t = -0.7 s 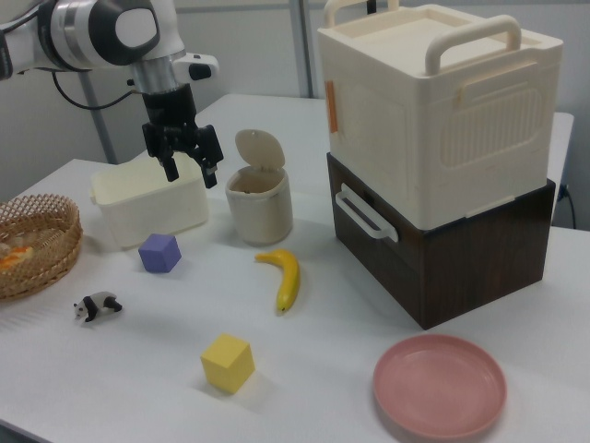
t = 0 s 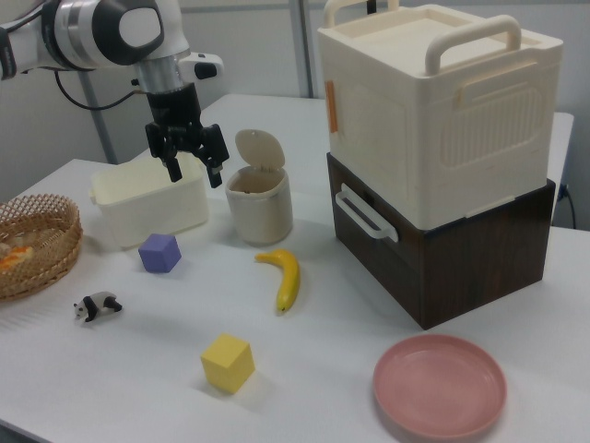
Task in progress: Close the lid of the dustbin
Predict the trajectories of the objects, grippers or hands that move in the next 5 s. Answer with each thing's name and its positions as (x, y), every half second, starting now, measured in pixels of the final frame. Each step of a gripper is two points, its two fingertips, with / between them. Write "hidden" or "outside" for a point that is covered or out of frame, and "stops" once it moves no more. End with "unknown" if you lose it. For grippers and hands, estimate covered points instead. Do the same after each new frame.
gripper: (217, 185)/(180, 181) (217, 187)/(180, 182) (217, 186)/(180, 182) (216, 187)/(180, 182) (216, 187)/(180, 182) (217, 191)/(181, 186) (216, 189)/(180, 184) (224, 176)/(202, 173) (238, 147)/(223, 145) (256, 114)/(247, 113) (260, 109)/(255, 108)

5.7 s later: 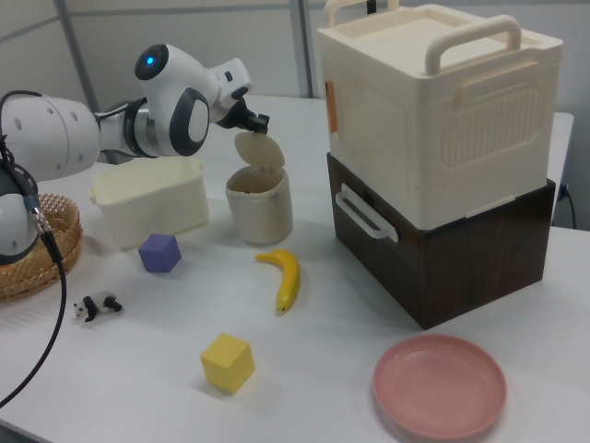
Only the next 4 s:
beige dustbin lid: (259, 151) (258, 161) (257, 171) (256, 179) stops
gripper: (265, 132)/(264, 132) (265, 150)/(265, 150) (262, 174)/(261, 174) (260, 185)/(259, 185) (259, 186)/(259, 186) (253, 179)/(252, 179) (212, 170)/(199, 167) (214, 185)/(176, 178) (216, 189)/(178, 181)

